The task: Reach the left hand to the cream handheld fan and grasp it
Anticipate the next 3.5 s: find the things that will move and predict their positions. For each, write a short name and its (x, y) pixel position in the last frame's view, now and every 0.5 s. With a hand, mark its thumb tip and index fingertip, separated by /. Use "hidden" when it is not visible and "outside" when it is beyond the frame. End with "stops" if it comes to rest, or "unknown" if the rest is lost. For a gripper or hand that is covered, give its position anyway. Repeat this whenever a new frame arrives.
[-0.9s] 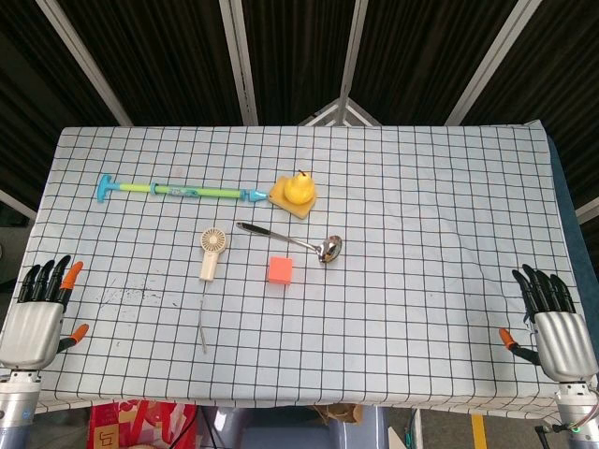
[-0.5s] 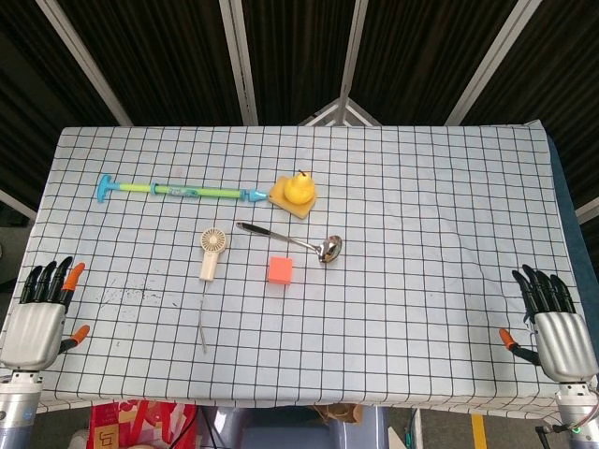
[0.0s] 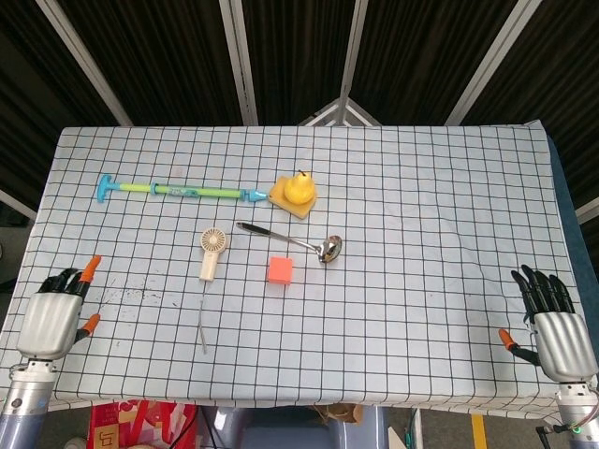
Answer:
left robot hand: (97, 315)/(98, 256) (171, 280)/(183, 241) (189, 283)/(200, 248) (195, 284)/(205, 251) stops

